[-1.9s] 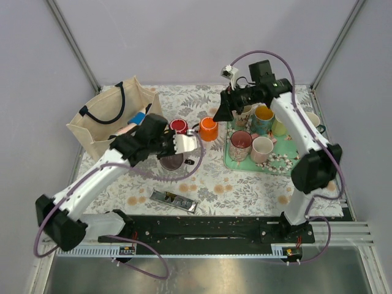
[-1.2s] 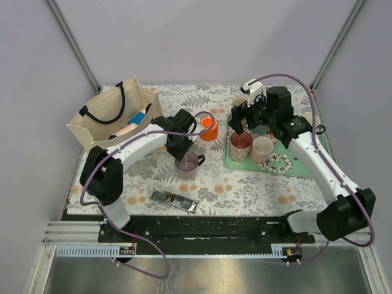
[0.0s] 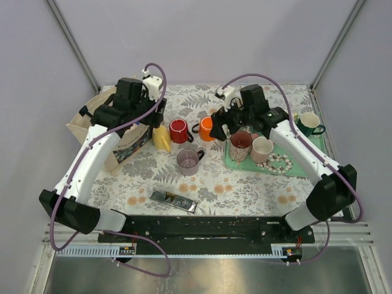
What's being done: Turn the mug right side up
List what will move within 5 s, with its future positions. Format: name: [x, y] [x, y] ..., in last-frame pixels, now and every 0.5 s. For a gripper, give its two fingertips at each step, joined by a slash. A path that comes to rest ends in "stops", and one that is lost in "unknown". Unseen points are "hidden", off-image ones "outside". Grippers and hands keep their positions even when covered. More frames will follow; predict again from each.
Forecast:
mauve mug: [189, 162] [189, 162] [190, 162] [187, 160] [214, 138] [282, 138] [281, 149] [281, 153] [280, 152] [281, 151] [282, 148]
robot's left gripper: [149, 113]/[163, 119] [116, 116]/[137, 119] [111, 129]/[133, 129] [118, 123]/[139, 125] [130, 109]/[148, 113] [163, 97]/[178, 106] [162, 103]/[177, 113] [158, 104]/[173, 115] [158, 105]/[173, 115] [159, 108]/[174, 118] [156, 116]/[171, 127]
robot's right gripper: [210, 135]/[222, 123] [183, 160]/[191, 149] [177, 169]/[185, 159] [183, 162]/[183, 162] [219, 133]/[219, 133] [288, 149]/[288, 149] [285, 159]/[285, 159] [281, 159]/[281, 159] [278, 156]/[278, 156] [282, 154]/[284, 145] [247, 131]/[252, 117]

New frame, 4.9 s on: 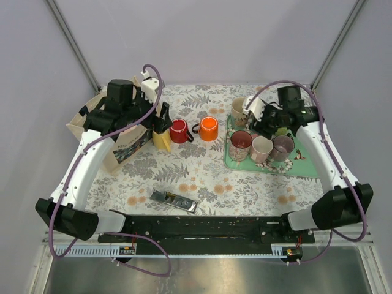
orange mug: [208, 129] [208, 129] [208, 130] [207, 140] [206, 150] [203, 157] [202, 158] [202, 159] [200, 155] [196, 152] [198, 151]
robot's left gripper: [157, 113]/[173, 124] [148, 129]/[163, 142] [145, 133]/[159, 146] [145, 133]/[160, 146] [153, 143]/[167, 153] [162, 148]/[174, 159] [177, 150]/[187, 159] [187, 158]/[196, 165] [177, 155]/[187, 161] [172, 149]/[185, 153] [190, 158]/[201, 164]
robot's right gripper: [256, 133]/[261, 118] [212, 117]/[223, 110] [207, 120]/[223, 117] [206, 126]/[214, 124] [209, 142]/[217, 140] [198, 148]/[207, 143] [205, 153]/[214, 146] [208, 161]/[217, 155] [204, 159]/[212, 154] [202, 146]/[211, 139] [207, 143]/[218, 134]

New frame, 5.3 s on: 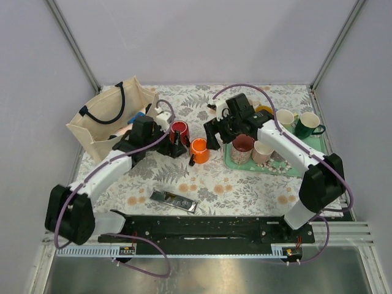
orange mug: [199, 151] [196, 149] [194, 147] [196, 143] [197, 140] [199, 136] [199, 133] [198, 124] [197, 122] [197, 128] [196, 133]
robot's left gripper: [174, 145]/[187, 151] [149, 135]/[164, 138] [148, 135]/[163, 137] [149, 136]/[163, 137] [149, 136]/[163, 137] [148, 135]/[163, 136] [148, 133]/[162, 135] [151, 129]/[165, 140] [173, 128]/[180, 145] [188, 128]/[189, 132] [186, 129]/[186, 130]
robot's right gripper: [207, 147]/[221, 138] [190, 159]/[205, 150] [195, 150]/[212, 141] [204, 139]/[220, 130] [194, 148]/[207, 140] [198, 148]/[208, 142] [205, 146]/[208, 144] [207, 143]/[208, 142] [202, 142]/[203, 142] [203, 145]/[204, 145] [201, 146]/[203, 147]

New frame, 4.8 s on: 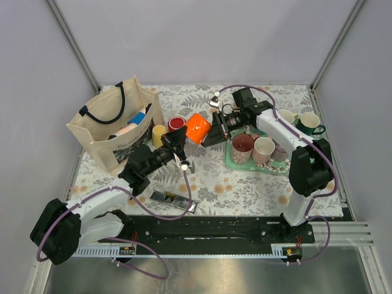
orange mug: [198, 128] [193, 142] [188, 157] [184, 169] [187, 169] [189, 169] [190, 170] [191, 169] [195, 163] [215, 143] [275, 133]
robot's left gripper: [187, 129]/[187, 129] [183, 136]/[183, 136] [176, 159]/[176, 160] [179, 160]/[180, 161] [181, 157]/[185, 161] [154, 123]/[169, 133] [134, 122]/[151, 131] [126, 120]/[144, 130] [127, 120]/[145, 130] [139, 118]/[156, 128] [166, 119]/[178, 134]
robot's right gripper: [203, 145]/[204, 146] [199, 146]/[205, 146] [212, 133]/[224, 128] [238, 124]/[255, 114] [241, 134]/[257, 120] [217, 161]/[222, 143] [190, 174]/[195, 159] [178, 176]/[185, 164] [180, 168]/[180, 168] [206, 150]/[206, 150] [276, 129]/[276, 129]

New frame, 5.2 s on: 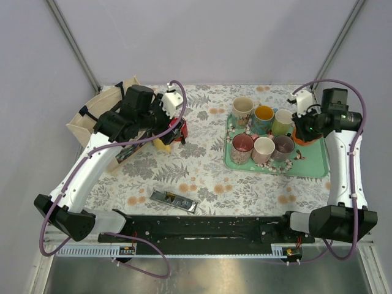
orange mug: [304, 134] [312, 144] [310, 145] stops
red mug: [178, 129] [178, 129] [178, 129] [178, 129] [178, 130] [178, 130] [181, 135] [185, 141] [189, 147] stops
robot's left gripper: [168, 120]/[180, 135] [168, 122]/[180, 138] [166, 124]/[177, 140] [167, 122]/[178, 138] [167, 121]/[179, 136] [171, 117]/[185, 128] [168, 115]/[184, 122] [177, 127]/[191, 132] [167, 126]/[184, 128] [134, 97]/[156, 104] [133, 109]/[154, 115]
robot's right gripper: [297, 135]/[297, 135] [304, 145]/[304, 145] [303, 143]/[303, 143] [299, 146]/[299, 146] [296, 146]/[301, 144] [293, 134]/[303, 131] [288, 126]/[300, 123] [269, 125]/[280, 120] [232, 125]/[248, 117] [194, 153]/[205, 140] [193, 159]/[202, 152]

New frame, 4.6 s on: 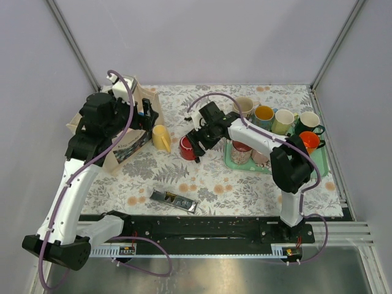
red mug: [190, 148] [189, 147] [188, 143] [187, 125] [187, 115] [189, 116] [190, 121] [185, 141] [184, 161] [191, 161] [193, 162]
robot's left gripper: [137, 107]/[158, 113] [133, 109]/[154, 115] [138, 120]/[157, 130] [160, 116]/[171, 137] [182, 118]/[185, 125] [184, 111]/[187, 121] [185, 115]/[185, 115] [180, 130]/[180, 131] [179, 154]/[180, 155] [185, 155]/[186, 155] [184, 149]/[191, 156]
robot's right gripper: [195, 155]/[205, 146] [193, 159]/[201, 153] [197, 156]/[198, 155] [194, 132]/[194, 132] [194, 126]/[194, 127] [194, 129]/[194, 130] [197, 128]/[197, 132] [210, 114]/[208, 123] [221, 92]/[230, 92] [236, 112]/[251, 104] [245, 149]/[253, 132]

